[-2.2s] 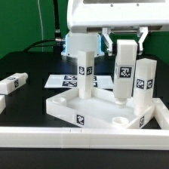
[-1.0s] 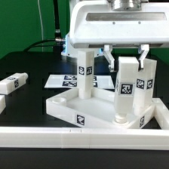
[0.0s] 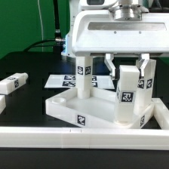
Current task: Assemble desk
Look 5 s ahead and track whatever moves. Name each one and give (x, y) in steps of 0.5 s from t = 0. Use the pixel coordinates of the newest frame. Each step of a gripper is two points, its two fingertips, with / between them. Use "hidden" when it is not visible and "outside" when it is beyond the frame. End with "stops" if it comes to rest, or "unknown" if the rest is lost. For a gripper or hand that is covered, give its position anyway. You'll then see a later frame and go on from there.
white desk leg: (127, 95) (124, 94) (123, 94) (123, 94) (123, 94) (123, 94) (122, 94) (121, 94) (123, 94) (126, 94) (130, 94)
white square desk top: (100, 109) (100, 109) (100, 109) (100, 109) (100, 109) (100, 109) (101, 109) (99, 109) (97, 109) stops
white desk leg: (84, 72) (84, 72) (84, 72) (84, 72) (84, 72) (84, 72) (85, 72) (84, 72) (79, 72) (76, 73) (74, 74)
white desk leg: (144, 83) (144, 83) (144, 83) (144, 83) (144, 83) (144, 83) (144, 84) (143, 84) (141, 83) (140, 81) (140, 81)
gripper: (119, 78)/(135, 78) (110, 78)/(144, 78) (107, 65)/(143, 65) (107, 65)/(142, 64) (108, 72)/(142, 69) (103, 77)/(139, 75) (112, 77)/(129, 76) (113, 77)/(129, 76) (115, 77)/(130, 78) (122, 76)/(134, 79) (117, 76)/(150, 80)

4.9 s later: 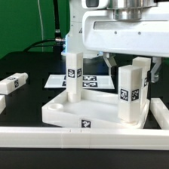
white desk leg: (74, 74) (74, 74) (74, 74) (75, 74) (76, 73) (82, 72) (80, 73) stops
white desk leg: (140, 81) (140, 81) (140, 81) (140, 81) (140, 81) (144, 83) (143, 81) stops
gripper: (117, 75)/(147, 80) (116, 78)/(153, 78) (117, 80)/(150, 76) (120, 80)/(139, 77) (123, 79)/(137, 78) (119, 79)/(135, 79) (122, 78)/(136, 81) (119, 76)/(143, 82) (114, 77)/(149, 80) (115, 79)/(150, 78) (116, 81)/(147, 77)

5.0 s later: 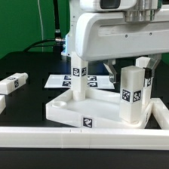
white desk leg: (131, 95) (131, 95) (131, 95) (131, 95) (134, 96) (137, 96) (138, 96) (138, 96) (139, 96) stops
white desk leg: (79, 73) (81, 73) (80, 73) (79, 73) (78, 73) (77, 74) stops
gripper: (116, 81)/(147, 77) (124, 80)/(138, 78) (124, 80)/(140, 79) (124, 79)/(140, 80) (126, 78)/(138, 81) (134, 78)/(143, 82) (127, 77)/(155, 83) (125, 79)/(161, 81) (124, 82)/(158, 79) (133, 81)/(148, 80) (132, 81)/(148, 80)

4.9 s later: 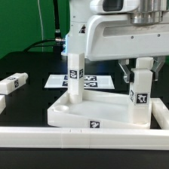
white desk leg: (140, 96) (139, 96) (141, 96) (143, 96) (143, 96) (143, 96) (143, 96) (144, 96) (142, 96) (136, 96) (130, 96)
white desk leg: (76, 75) (75, 75) (75, 75) (75, 75) (75, 75) (75, 75) (75, 75) (75, 75) (76, 74) (78, 73) (80, 73)
gripper: (133, 81)/(148, 80) (132, 80)/(148, 81) (136, 79)/(148, 82) (130, 78)/(161, 82) (132, 79)/(167, 79) (131, 82)/(164, 79) (135, 82)/(156, 79) (139, 81)/(153, 80) (137, 81)/(153, 81) (132, 80)/(146, 82) (123, 78)/(141, 83)

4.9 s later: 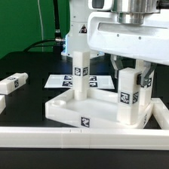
white desk leg: (129, 97) (137, 96) stops
white desk leg: (81, 72) (75, 74) stops
gripper: (123, 79)/(140, 83) (103, 50)/(135, 52) (89, 44)/(121, 45) (59, 52)/(89, 53) (27, 56)/(55, 59) (17, 63)/(42, 66) (4, 70)/(27, 74) outside/(21, 76) outside/(14, 76) outside/(10, 79) outside/(15, 81)

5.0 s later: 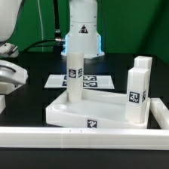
white desk leg: (12, 83) (12, 83) (15, 84) (18, 78) (25, 70) (25, 69) (27, 70) (37, 71) (43, 74) (48, 66) (49, 66)
gripper: outside/(15, 81) outside/(18, 86) (5, 85)/(13, 86) (8, 78)/(17, 79) (13, 70)/(23, 72) (17, 65)/(27, 67) (15, 64)/(26, 66) (32, 59)/(45, 61) (37, 59)/(50, 61) (41, 51)/(54, 52) (42, 51)/(55, 52)

